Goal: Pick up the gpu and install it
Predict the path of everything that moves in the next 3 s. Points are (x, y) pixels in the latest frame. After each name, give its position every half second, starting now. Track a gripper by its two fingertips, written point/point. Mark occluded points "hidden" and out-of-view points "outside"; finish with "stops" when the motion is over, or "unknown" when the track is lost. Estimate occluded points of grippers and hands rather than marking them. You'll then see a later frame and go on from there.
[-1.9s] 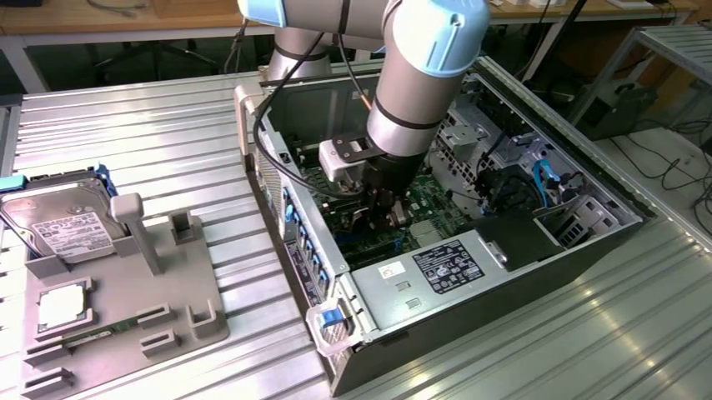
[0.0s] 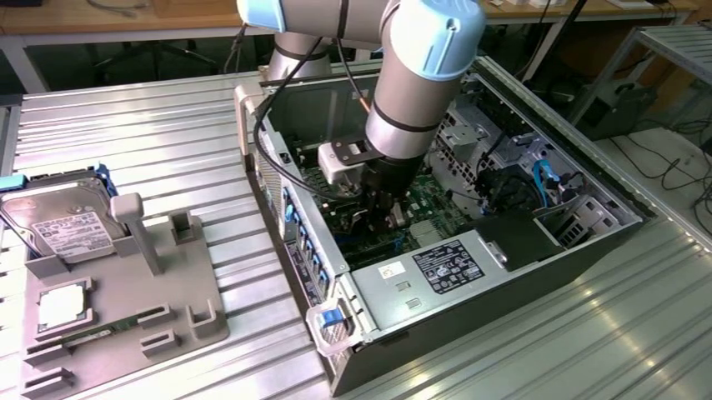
gripper: (362, 224)/(366, 233) (361, 224)/(366, 233) (361, 216)/(370, 233) (364, 207)/(373, 224) (367, 197)/(377, 214) (371, 184)/(381, 202) (372, 186)/(380, 199)

